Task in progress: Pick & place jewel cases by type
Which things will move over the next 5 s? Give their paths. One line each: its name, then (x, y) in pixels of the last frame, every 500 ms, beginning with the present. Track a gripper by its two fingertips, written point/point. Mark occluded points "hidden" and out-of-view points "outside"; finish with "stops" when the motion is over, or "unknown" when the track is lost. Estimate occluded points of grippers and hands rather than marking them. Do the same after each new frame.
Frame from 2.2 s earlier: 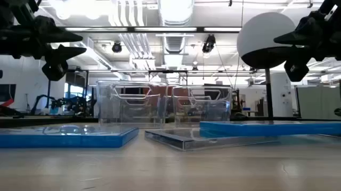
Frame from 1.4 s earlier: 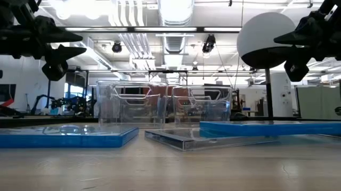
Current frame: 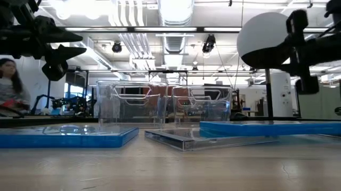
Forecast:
blue Blu-ray case: (275, 128) (275, 128) (275, 128) (275, 128) (275, 128) (275, 128) (272, 128) (271, 128) (272, 128) (272, 121) (255, 86)
left gripper: (86, 49)/(83, 38) (87, 36)/(83, 24) (88, 23)/(83, 9) (96, 24)/(93, 9) (116, 61)/(120, 51) (129, 90)/(137, 89) (126, 78)/(136, 76) (143, 78)/(153, 75) (187, 100)/(199, 93) (217, 116)/(231, 109) (195, 84)/(206, 80)
right gripper: (266, 51)/(263, 65) (276, 70)/(280, 83) (286, 89)/(298, 101) (292, 109)/(307, 118) (292, 124)/(304, 128) (289, 124)/(298, 130) (281, 120)/(292, 130) (278, 117)/(290, 131) (282, 115)/(293, 131) (279, 108)/(289, 124) (266, 75)/(270, 88)

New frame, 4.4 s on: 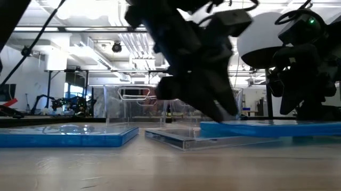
blue Blu-ray case: (276, 128) (258, 93) (241, 58) (223, 43) (209, 61) (204, 95) (210, 110) (220, 124) (219, 124) stops
clear CD jewel case: (209, 138) (206, 137) (204, 135) stops
clear plastic bin: (207, 106) (207, 106) (207, 106) (207, 106) (207, 106) (207, 106) (212, 106) (220, 106) stops
left gripper: (222, 122)/(236, 115) (199, 90)/(211, 86) (177, 59)/(186, 56) (135, 27)/(142, 23) (106, 24)/(112, 20) (94, 24)/(100, 20) (91, 31)/(96, 28) (87, 45)/(91, 40) (82, 56)/(88, 50) (79, 60)/(86, 54) (76, 64)/(85, 58)
right gripper: (282, 115)/(293, 132) (269, 82)/(274, 95) (255, 49)/(254, 59) (245, 31)/(244, 38) (226, 46)/(226, 52) (211, 74)/(215, 80) (207, 69)/(217, 76) (212, 50)/(225, 61) (216, 44)/(226, 53) (218, 61)/(230, 67) (220, 77)/(233, 81)

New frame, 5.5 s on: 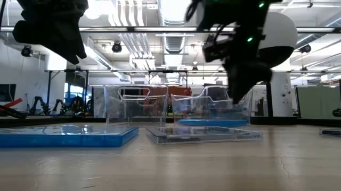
blue Blu-ray case: (212, 123) (212, 123) (212, 123) (208, 123) (203, 123) stops
clear plastic bin: (212, 107) (212, 107) (212, 107) (207, 106) (203, 106) stops
left gripper: (77, 64)/(86, 58) (77, 64)/(86, 58) (80, 64)/(88, 57) (73, 63)/(81, 58) (66, 62)/(74, 58) (49, 62)/(56, 59) (16, 64)/(22, 62) (16, 82)/(21, 77) (44, 93)/(52, 83) (57, 112)/(63, 108) (46, 120)/(53, 119)
right gripper: (230, 98)/(235, 105) (182, 66)/(184, 68) (209, 79)/(212, 80) (201, 72)/(206, 73) (193, 64)/(200, 66) (200, 65)/(210, 71) (230, 76)/(243, 94) (231, 96)/(243, 110) (217, 79)/(221, 94) (193, 38)/(212, 73) (150, 65)/(178, 98)

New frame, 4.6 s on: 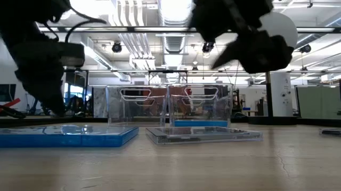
blue Blu-ray case: (63, 136) (63, 137) (64, 138) (65, 140) (69, 144) (62, 143) (55, 141) (53, 141) (58, 141) (67, 138) (69, 109)
clear CD jewel case: (203, 135) (205, 135) (207, 135) (208, 135) (212, 136) (212, 136) (212, 136) (212, 136) (212, 136) (213, 136) (216, 135)
left gripper: (59, 117)/(64, 114) (43, 121)/(50, 120) (28, 125)/(35, 126) (40, 131)/(46, 131) (38, 133)/(44, 134) (35, 132)/(39, 133) (35, 128)/(38, 129) (42, 118)/(47, 118) (27, 132)/(28, 134) (26, 118)/(23, 120) (29, 45)/(45, 34)
right gripper: (188, 29)/(211, 68) (140, 73)/(170, 106) (93, 118)/(129, 143) (85, 121)/(126, 151) (77, 121)/(120, 153) (76, 122)/(121, 153) (75, 122)/(121, 153) (72, 122)/(119, 153) (65, 121)/(111, 154) (64, 121)/(110, 155) (75, 123)/(128, 160)

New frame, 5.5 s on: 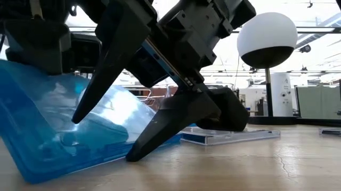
blue Blu-ray case: (74, 119) (90, 95) (164, 58) (199, 83) (202, 105) (201, 118) stops
blue Blu-ray case: hidden hidden hidden hidden hidden hidden hidden (248, 162) (197, 158) (163, 155) (129, 153)
left gripper: (45, 80)/(58, 74) (64, 78)/(76, 73) (150, 54)/(148, 45) (184, 76)/(184, 69) (168, 62)/(170, 59) (135, 42)/(140, 41) (80, 43)/(84, 41) (62, 30)/(66, 28) (55, 38)/(60, 36) (54, 74)/(63, 69) (52, 111)/(66, 101)
right gripper: (75, 123)/(128, 160) (183, 117)/(222, 136) (249, 43)/(277, 61) (269, 42)/(296, 61) (278, 23)/(304, 41) (282, 0)/(309, 19) outside (189, 89)/(205, 116) (196, 56)/(222, 84) (186, 76)/(217, 110) (175, 96)/(213, 135)

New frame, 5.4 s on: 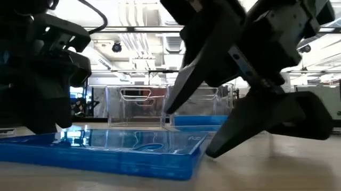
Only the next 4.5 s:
blue Blu-ray case: (101, 151) (104, 152) (113, 145) (126, 110) (101, 140) (86, 148) (74, 150) (62, 153) (60, 153) (65, 149)
left gripper: (51, 140)/(68, 127) (49, 140)/(67, 126) (60, 122)/(77, 107) (75, 59)/(90, 44) (90, 99)/(98, 85) (75, 111)/(82, 102) (52, 117)/(59, 113) (30, 122)/(36, 125) (52, 131)/(57, 131) (42, 133)/(48, 133)
right gripper: (167, 112)/(209, 156) (171, 115)/(214, 160) (173, 113)/(221, 169) (191, 116)/(231, 171) (158, 117)/(198, 161) (138, 113)/(181, 155) (122, 106)/(169, 149) (106, 100)/(156, 144) (73, 105)/(84, 123) (13, 112)/(29, 165)

